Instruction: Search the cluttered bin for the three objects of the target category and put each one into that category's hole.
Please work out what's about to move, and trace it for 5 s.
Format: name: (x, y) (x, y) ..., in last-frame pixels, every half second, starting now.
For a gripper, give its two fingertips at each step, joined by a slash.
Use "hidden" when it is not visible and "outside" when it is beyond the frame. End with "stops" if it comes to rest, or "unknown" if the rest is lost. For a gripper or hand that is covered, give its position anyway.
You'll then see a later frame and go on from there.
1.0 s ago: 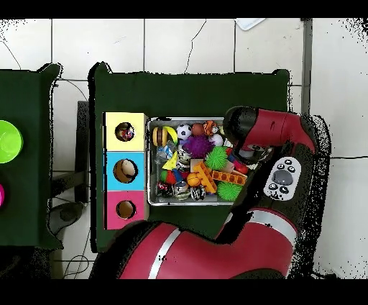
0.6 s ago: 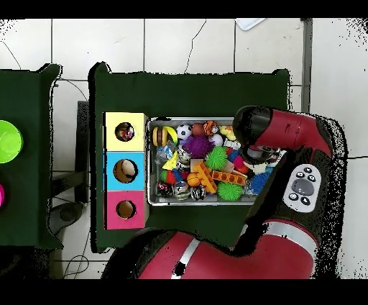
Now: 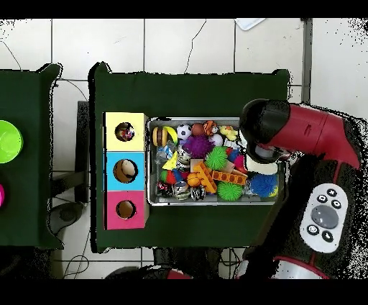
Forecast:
cream cloth: (258, 151) (248, 139) hidden (194, 134) (190, 135) hidden (193, 134) stops
gripper: (276, 154)/(276, 154) (266, 145)/(266, 145) (230, 132)/(230, 132) (205, 132)/(208, 133) (193, 137)/(208, 141) (231, 136)/(246, 140) (278, 127)/(291, 133) (272, 117)/(284, 123) (256, 115)/(267, 120) (253, 118)/(264, 121) (257, 126)/(258, 126)

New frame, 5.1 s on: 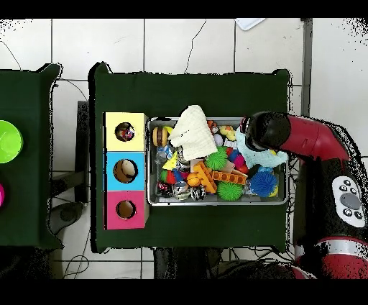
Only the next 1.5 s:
gripper: (257, 126)/(258, 126) (257, 125)/(257, 125) (249, 121)/(261, 123) (249, 127)/(261, 129)

